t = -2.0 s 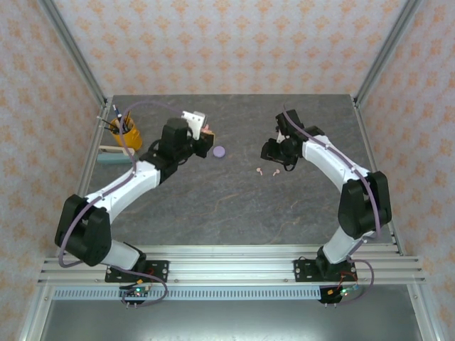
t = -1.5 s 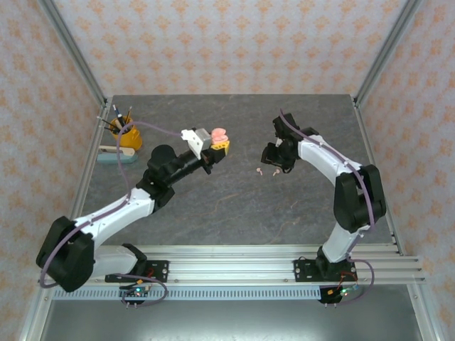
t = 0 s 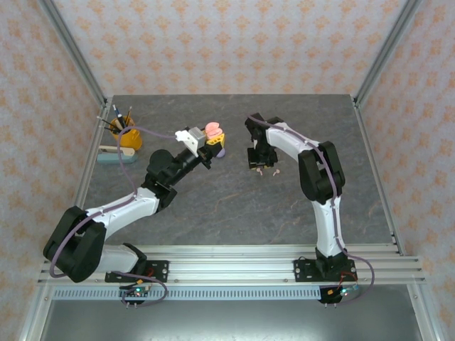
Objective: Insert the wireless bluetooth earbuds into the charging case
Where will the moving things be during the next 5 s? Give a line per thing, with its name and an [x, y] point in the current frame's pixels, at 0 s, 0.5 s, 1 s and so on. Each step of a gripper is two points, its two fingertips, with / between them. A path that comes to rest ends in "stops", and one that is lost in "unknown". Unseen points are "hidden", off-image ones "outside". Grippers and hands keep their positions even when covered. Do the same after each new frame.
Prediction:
pink earbud: [259, 171] [259, 171] [260, 171] [260, 171] [260, 172] [260, 171] hidden [258, 175] [260, 182] stops
robot's right gripper: [255, 168]/[264, 167] [255, 171]/[264, 170] [256, 171]/[262, 170] [256, 172]/[261, 171] [258, 172]/[261, 172] [259, 164]/[261, 164] [258, 147]/[260, 147] [257, 178]/[259, 178] [255, 182]/[260, 183] [255, 182]/[265, 183] [251, 182]/[260, 183]

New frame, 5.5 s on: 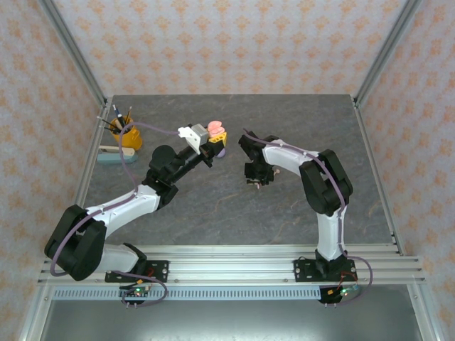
pink charging case: [216, 129] [216, 129] [216, 129] [220, 126] [230, 123] [236, 121] stops
pink earbud: [257, 185] [258, 185] [259, 185] hidden hidden hidden [235, 119] [234, 119] [233, 120] [232, 121] hidden
robot's left gripper: [221, 129]/[225, 133] [221, 129]/[225, 133] [221, 129]/[225, 133] [223, 126]/[227, 130] [236, 124]/[239, 128] [244, 121]/[247, 126] stops
robot's right gripper: [253, 183]/[260, 183] [256, 183]/[259, 183] [257, 173]/[259, 173] [260, 126]/[263, 127] [257, 99]/[261, 99] [243, 109]/[245, 108] [240, 112]/[242, 112] [239, 113]/[241, 113] [237, 116]/[239, 116] [236, 119]/[238, 119] [233, 122]/[239, 120]

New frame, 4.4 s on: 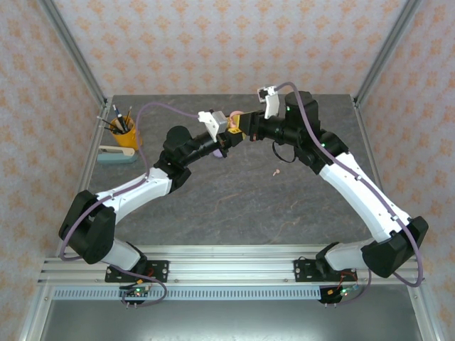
pink charging case: [236, 119] [237, 120] [234, 122] [228, 124] [222, 125] stops
pink earbud: [232, 121] hidden [231, 126] [226, 127] [219, 129] stops
pink earbud: [277, 172] [277, 172] [277, 172] [277, 172] [277, 172] [277, 172] [277, 172] [276, 172] [275, 172] [276, 168] [276, 163]
robot's left gripper: [244, 121]/[247, 125] [244, 122]/[247, 126] [241, 122]/[244, 126] [228, 123]/[231, 127] stops
robot's right gripper: [236, 119]/[238, 118] [233, 122]/[239, 120] [244, 115]/[256, 114] [277, 137]/[290, 145] [272, 163]/[281, 171] [274, 166]/[281, 172] [273, 169]/[280, 175] [273, 169]/[279, 173] [275, 169]/[278, 172] [276, 170]/[279, 172] [276, 152]/[278, 153]

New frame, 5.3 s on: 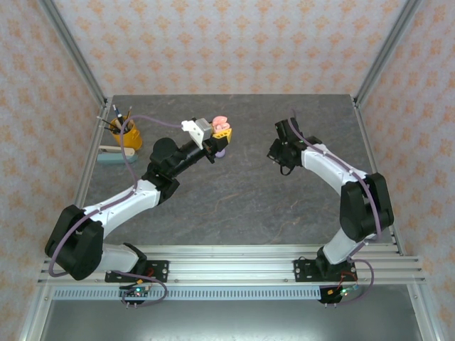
pink earbud: [275, 161] [277, 193] [274, 207] [274, 207] [267, 206] [261, 204] stops
robot's right gripper: [276, 156]/[277, 157] [276, 168]/[278, 169] [276, 177]/[285, 182] [274, 204]/[283, 209] [260, 204]/[270, 209] [250, 189]/[259, 192] [254, 192]/[264, 192] [252, 201]/[263, 201] [258, 201]/[269, 203] [259, 197]/[269, 202] [256, 198]/[266, 203]

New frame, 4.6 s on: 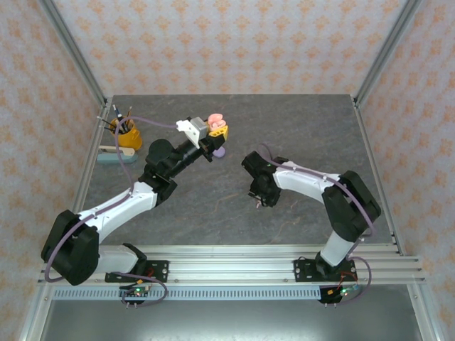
robot's right gripper: [257, 196]/[267, 201] [256, 199]/[265, 204] [256, 200]/[264, 204] [257, 200]/[261, 202] [255, 201]/[261, 202] [253, 202]/[261, 203] [254, 203]/[261, 203] [254, 204]/[261, 203] [255, 204]/[261, 204] [256, 204]/[260, 204] [262, 206]/[264, 206]

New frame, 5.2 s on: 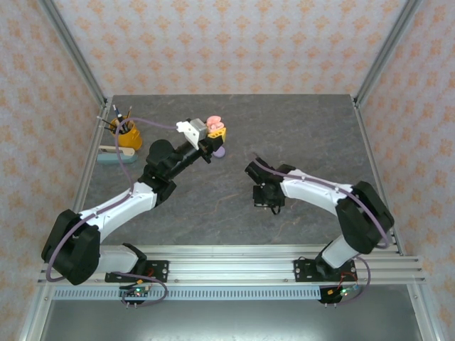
pink charging case: [215, 124] [218, 125] [221, 125] [228, 125] [237, 123] [240, 121] stops
pink earbud: [213, 127] [216, 127] [219, 128] [226, 127] [235, 125] [238, 123] stops
pink earbud: [265, 206] hidden hidden hidden hidden hidden hidden [242, 117] [241, 118] hidden [245, 120]
robot's left gripper: [220, 125]/[224, 128] [220, 122]/[224, 126] [223, 124]/[226, 128] [235, 127]/[239, 131] [245, 124]/[248, 128] [246, 121]/[249, 126] stops
robot's right gripper: [263, 203]/[266, 203] [265, 178]/[268, 179] [266, 145]/[268, 146] [262, 109]/[265, 110] [253, 105]/[255, 105] [248, 109]/[251, 110] [246, 111]/[249, 112] [245, 113]/[247, 114] [242, 116]/[245, 117] [242, 115]/[253, 118] [250, 93]/[262, 98]

